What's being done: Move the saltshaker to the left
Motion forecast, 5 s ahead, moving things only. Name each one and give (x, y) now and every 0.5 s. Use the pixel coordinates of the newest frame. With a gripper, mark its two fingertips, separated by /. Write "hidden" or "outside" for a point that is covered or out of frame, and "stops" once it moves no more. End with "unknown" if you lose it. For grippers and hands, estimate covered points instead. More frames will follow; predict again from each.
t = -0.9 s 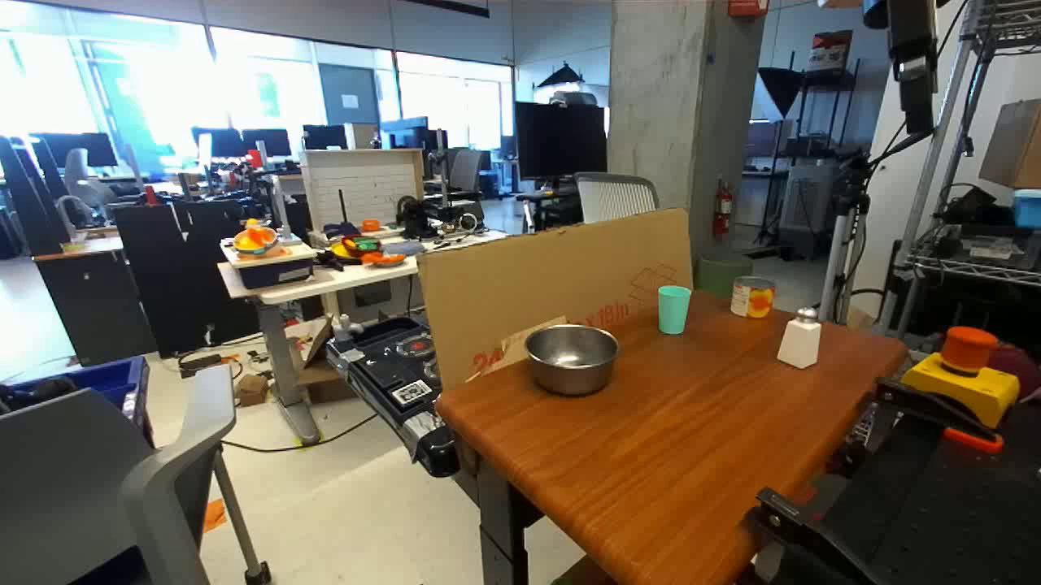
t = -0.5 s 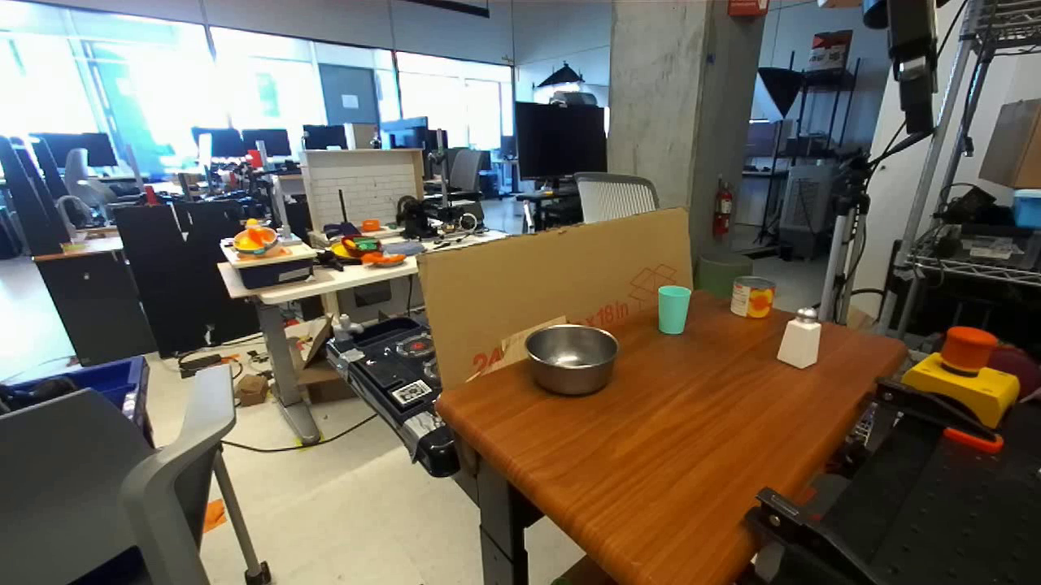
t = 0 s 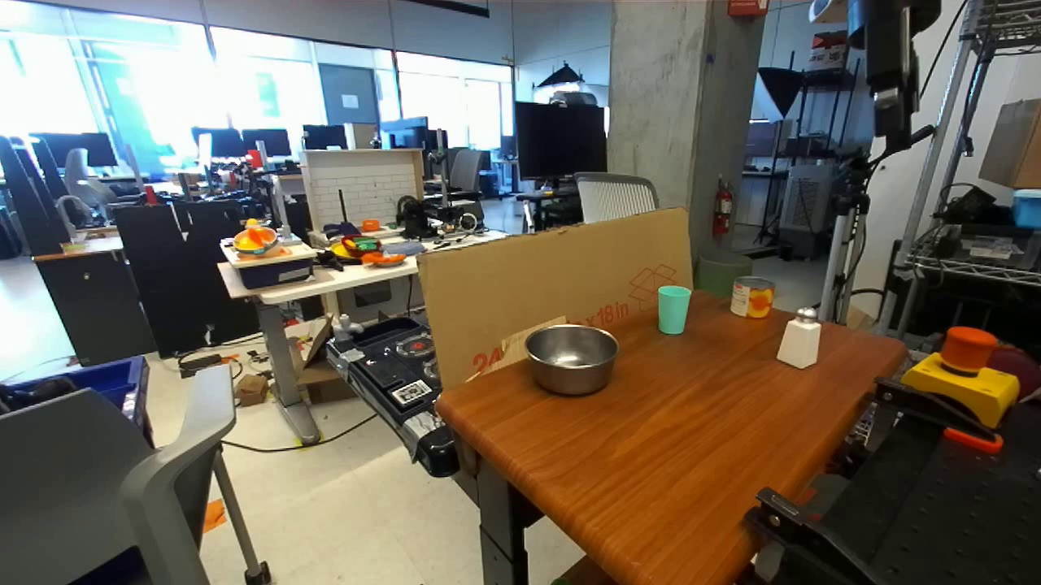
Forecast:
white salt shaker: (800, 341) (800, 341) (800, 341) (802, 340) (805, 338) (802, 332) (765, 328) (735, 352) (725, 369) (731, 375) (738, 380)
gripper: (901, 150)/(892, 136) (837, 232)/(819, 238) (804, 288)/(780, 303) (805, 314)/(773, 332) (797, 335)/(776, 345) (804, 330)/(788, 337) (760, 319)/(745, 325) (722, 355)/(710, 364) (717, 361)/(707, 372) (721, 371)/(712, 382) (735, 370)/(723, 385)

